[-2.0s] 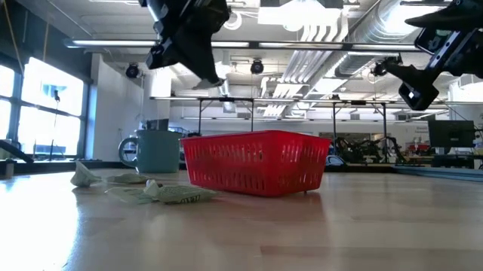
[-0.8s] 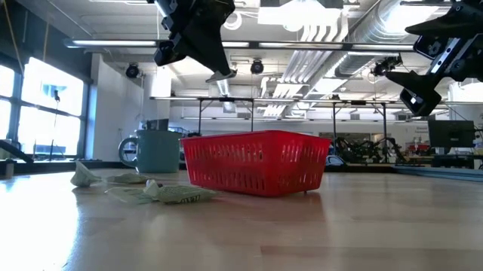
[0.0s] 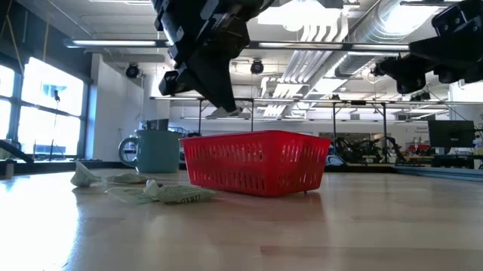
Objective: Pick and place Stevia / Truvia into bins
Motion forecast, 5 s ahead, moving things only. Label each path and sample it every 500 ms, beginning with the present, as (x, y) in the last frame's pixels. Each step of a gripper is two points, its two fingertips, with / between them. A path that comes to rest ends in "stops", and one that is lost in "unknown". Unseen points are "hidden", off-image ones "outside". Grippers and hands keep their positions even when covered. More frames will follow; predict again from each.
pale green sweetener packet: (128, 178) (128, 178) (128, 178) (128, 178) (127, 178) (187, 127) hidden hidden hidden hidden hidden
bent sweetener packet: (85, 175) (85, 175) (85, 175) (85, 175) (87, 175) (89, 175) (89, 175) (89, 175) (111, 167) (194, 127) (269, 85)
robot's left gripper: (230, 113)/(231, 113) (236, 112)/(237, 111) (207, 123)/(223, 111) (125, 155)/(134, 155) (125, 183)/(131, 184) (177, 129)/(177, 129) (246, 111)/(255, 100) (103, 125)/(92, 124) (93, 180)/(80, 185) (184, 110)/(184, 109) (244, 108)/(254, 94)
robot's right gripper: (407, 51)/(378, 67) (418, 42)/(383, 62) (418, 42)/(383, 62) (418, 42)/(383, 63) stops

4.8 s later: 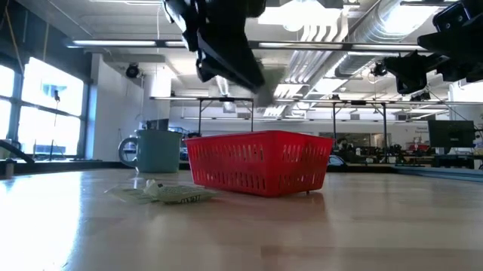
flat green sweetener packet: (132, 196) (133, 196) (134, 196) (153, 164) (190, 101) hidden hidden hidden hidden hidden hidden
crumpled Truvia packet: (179, 193) (178, 193) (178, 192) (172, 192) (161, 193) (161, 193) (163, 192) (146, 181) (187, 150) (271, 122) hidden
robot's left gripper: (255, 89)/(256, 84) (150, 117)/(150, 96) (134, 181)/(155, 173) (117, 201)/(119, 203) (213, 86)/(214, 86) (194, 107)/(207, 88) (184, 137)/(127, 149) (165, 192)/(144, 195) (111, 125)/(111, 125) (218, 108)/(220, 101) outside
robot's right gripper: (417, 43)/(382, 64) (417, 47)/(382, 67) (416, 49)/(382, 68) (416, 49)/(382, 68) (416, 49)/(382, 68) (416, 49)/(382, 69) (416, 50)/(382, 69) stops

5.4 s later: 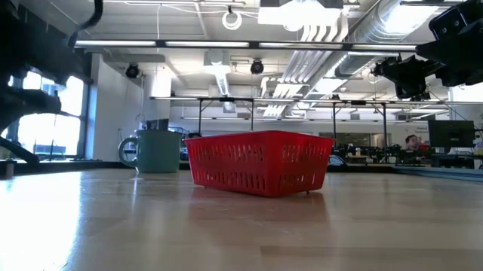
pale sweetener packet: hidden (50, 175) (165, 86) hidden hidden hidden hidden hidden hidden hidden hidden
pale sweetener packet: hidden hidden hidden hidden hidden hidden (91, 150) (178, 136) (265, 122) hidden hidden
robot's left gripper: outside outside (185, 77)/(185, 77) (213, 96)/(215, 87) outside outside outside (225, 81)/(225, 81) (218, 105)/(220, 92) outside (131, 14)/outside

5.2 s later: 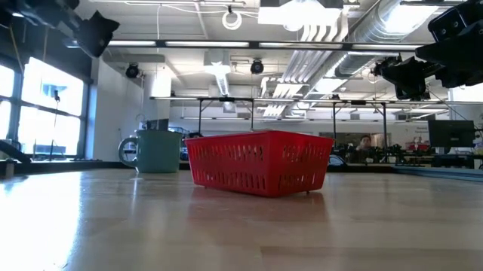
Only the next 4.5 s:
robot's left gripper: (119, 23)/outside (104, 34)/outside (118, 64)/(94, 36) stops

